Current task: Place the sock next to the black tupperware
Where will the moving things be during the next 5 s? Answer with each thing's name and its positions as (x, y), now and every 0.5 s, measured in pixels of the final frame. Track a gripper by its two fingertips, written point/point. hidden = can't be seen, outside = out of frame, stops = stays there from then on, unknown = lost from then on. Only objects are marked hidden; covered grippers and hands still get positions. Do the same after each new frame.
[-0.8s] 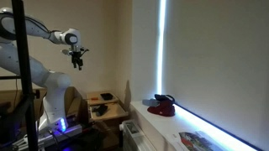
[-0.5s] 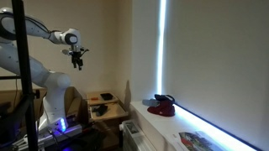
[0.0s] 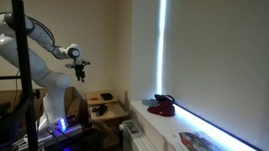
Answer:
dark sock: (100, 110) (100, 110) (100, 110) (100, 110) (100, 110) (100, 110) (100, 110) (100, 111) (99, 111) (100, 104) (102, 92)
black robot gripper: (83, 82)/(79, 81) (90, 92)/(88, 91) (91, 98)/(91, 96) (94, 102)/(96, 100) (95, 104)/(100, 102) (95, 105)/(102, 103) (98, 110)/(106, 108) (98, 110)/(105, 108) (99, 109)/(104, 108) (102, 102)/(104, 101) (104, 90)/(105, 89)

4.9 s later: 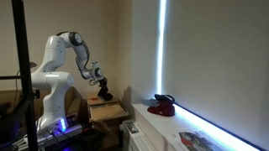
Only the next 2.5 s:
dark sock: (103, 92) (98, 93) (94, 93) (95, 95) (95, 97) (95, 98)
black robot gripper: (104, 90)/(106, 89) (100, 90)/(101, 89) (95, 90)/(97, 89) (95, 92)/(97, 91) (96, 88)/(98, 87) (95, 83)/(99, 81)

